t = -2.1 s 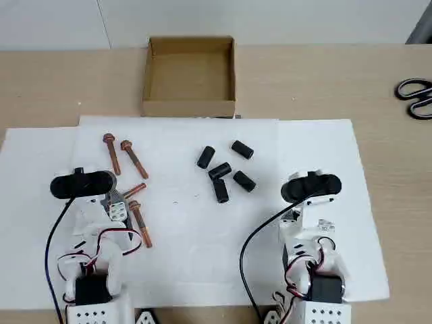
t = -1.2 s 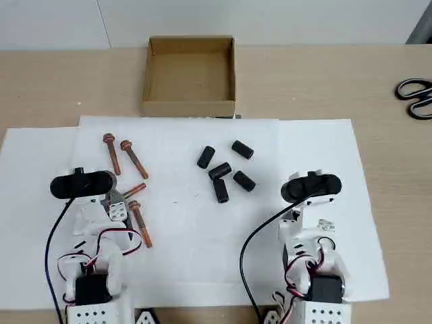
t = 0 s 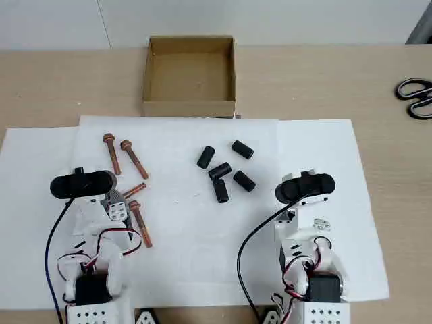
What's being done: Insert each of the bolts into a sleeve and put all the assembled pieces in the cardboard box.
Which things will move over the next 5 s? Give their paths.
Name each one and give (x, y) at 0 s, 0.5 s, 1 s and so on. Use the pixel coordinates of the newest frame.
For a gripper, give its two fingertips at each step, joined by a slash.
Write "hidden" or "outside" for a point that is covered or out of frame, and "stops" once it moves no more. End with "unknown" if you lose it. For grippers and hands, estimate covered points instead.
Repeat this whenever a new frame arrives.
left gripper: (106, 174)/(110, 173) (111, 174)/(115, 173) (121, 174)/(126, 173) (104, 166)/(110, 165) (90, 157)/(99, 156) (90, 161)/(101, 161) (83, 166)/(94, 164) (83, 167)/(95, 165) (84, 171)/(96, 169) (87, 177)/(98, 176) (89, 170)/(100, 168)
right gripper: (286, 180)/(291, 178) (286, 180)/(291, 178) (286, 180)/(291, 178) (289, 176)/(294, 174) (286, 174)/(293, 171) (263, 173)/(275, 166) (237, 178)/(251, 166) (234, 185)/(248, 171) (237, 186)/(249, 173) (238, 184)/(248, 173) (262, 183)/(266, 172)

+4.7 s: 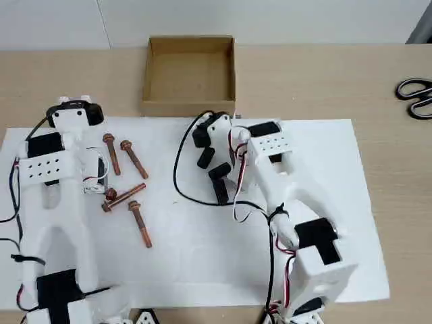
black sleeve: hidden (294, 178) (296, 177) (299, 176) (300, 175) (300, 175) (299, 176) (297, 177) hidden hidden (221, 201)
copper-coloured bolt: (134, 159) (134, 159) (134, 159) (134, 159) (134, 159) (133, 159) (129, 153) (125, 139) (129, 139) (139, 153) (150, 167)
left gripper: (88, 180)/(99, 178) (90, 163)/(101, 162) (108, 149)/(121, 149) (119, 145)/(133, 145) (119, 149)/(135, 148) (123, 152)/(136, 151) (126, 141)/(133, 141) (123, 122)/(130, 122) (124, 120)/(132, 120) (131, 136)/(140, 134) (137, 152)/(147, 148)
right gripper: (239, 183)/(247, 173) (277, 182)/(279, 172) (294, 181)/(294, 170) (297, 180)/(297, 169) (298, 180)/(298, 168) (298, 180)/(298, 168) (297, 180)/(297, 169) (291, 173)/(294, 163) (275, 167)/(283, 158) (250, 184)/(260, 175) (226, 201)/(237, 192)

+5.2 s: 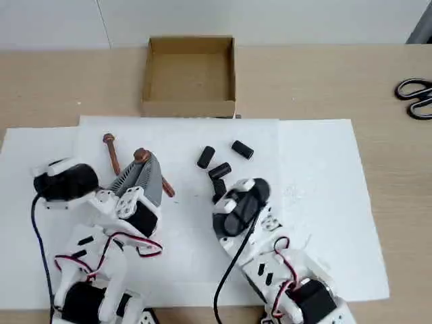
black sleeve: (221, 201) (211, 206) (202, 211) hidden hidden (202, 213) (206, 210) (241, 186) (238, 140) hidden hidden
copper-coloured bolt: (155, 172) (166, 178) (177, 185) (188, 195) (198, 207) (202, 213) (206, 210) (241, 184) (238, 139) hidden hidden
left gripper: (140, 159)/(150, 153) (151, 165)/(162, 159) (162, 170)/(173, 166) (174, 181)/(187, 179) (186, 196)/(201, 198) (182, 190)/(208, 200) (170, 184)/(197, 194) (118, 179)/(125, 179) (124, 176)/(130, 175) stops
right gripper: (216, 207)/(227, 198) (206, 212)/(218, 203) (196, 217)/(209, 208) (194, 219)/(206, 209) (196, 218)/(209, 209) (198, 217)/(210, 208) (199, 214)/(213, 205) (232, 188)/(247, 182) (229, 145)/(244, 139) (211, 80)/(224, 74) (210, 74)/(223, 69)

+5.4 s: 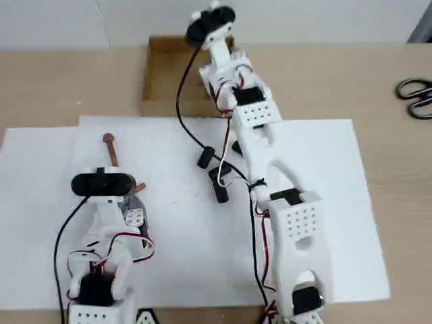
left gripper: (126, 176)/(131, 176) (126, 176)/(131, 176) (126, 176)/(131, 176) (126, 176)/(131, 176) (126, 176)/(131, 176) (126, 176)/(131, 176) (117, 164)/(125, 163) (106, 149)/(118, 148) (95, 135)/(111, 133) (94, 127)/(112, 124) (100, 131)/(119, 128)
right gripper: (209, 69)/(221, 64) (216, 84)/(233, 78) (218, 116)/(235, 105) (222, 143)/(238, 129) (232, 154)/(247, 140) (238, 155)/(247, 144) (257, 168)/(265, 158) (280, 183)/(288, 174) (303, 199)/(310, 190) (319, 206)/(328, 198) (325, 208)/(334, 201)

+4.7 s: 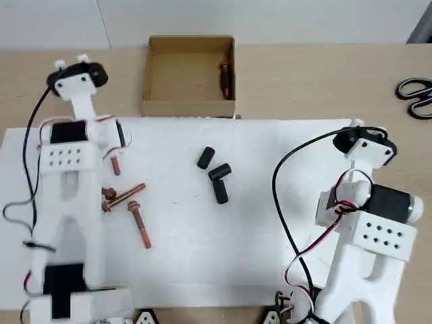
copper-coloured bolt: (112, 153) (112, 153) (112, 153) (112, 153) (112, 153) (112, 153) (112, 155) (105, 132) (117, 149) (129, 166) (142, 180)
left gripper: (95, 125)/(113, 121) (101, 136)/(120, 134) (97, 157)/(115, 153) (97, 144)/(114, 140) (101, 148)/(118, 144) (101, 148)/(118, 144) (108, 146)/(115, 144) (101, 120)/(109, 119) (110, 138)/(120, 135) (120, 155)/(131, 152) (130, 170)/(142, 165)
right gripper: (325, 208)/(335, 200) (325, 209)/(334, 201) (325, 209)/(334, 201) (325, 209)/(334, 201) (325, 209)/(334, 201) (325, 209)/(334, 201) (311, 205)/(320, 197) (309, 197)/(319, 189) (275, 201)/(285, 192) (240, 204)/(252, 195) (208, 211)/(221, 202)

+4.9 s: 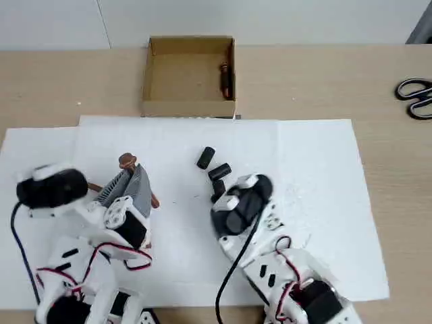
black sleeve: (219, 201) (195, 219) (193, 217) (193, 217) (193, 217) (192, 215) (194, 215) (208, 204) (221, 187) hidden hidden
copper-coloured bolt: (139, 180) (152, 181) (165, 186) (173, 197) (182, 207) (188, 212) (193, 215) (208, 203) (221, 186) hidden hidden
left gripper: (128, 169)/(140, 165) (139, 171)/(153, 166) (152, 176)/(167, 172) (160, 187)/(176, 185) (168, 199)/(185, 198) (175, 205)/(198, 205) (170, 204)/(196, 212) (143, 195)/(166, 200) (118, 180)/(125, 178) (123, 172)/(128, 171) (125, 172)/(131, 172)
right gripper: (213, 207)/(225, 198) (188, 227)/(202, 217) (186, 224)/(200, 213) (187, 223)/(200, 211) (188, 222)/(200, 210) (187, 222)/(200, 209) (189, 221)/(201, 209) (200, 208)/(215, 197) (212, 180)/(228, 172) (210, 132)/(224, 126) (200, 85)/(214, 79)

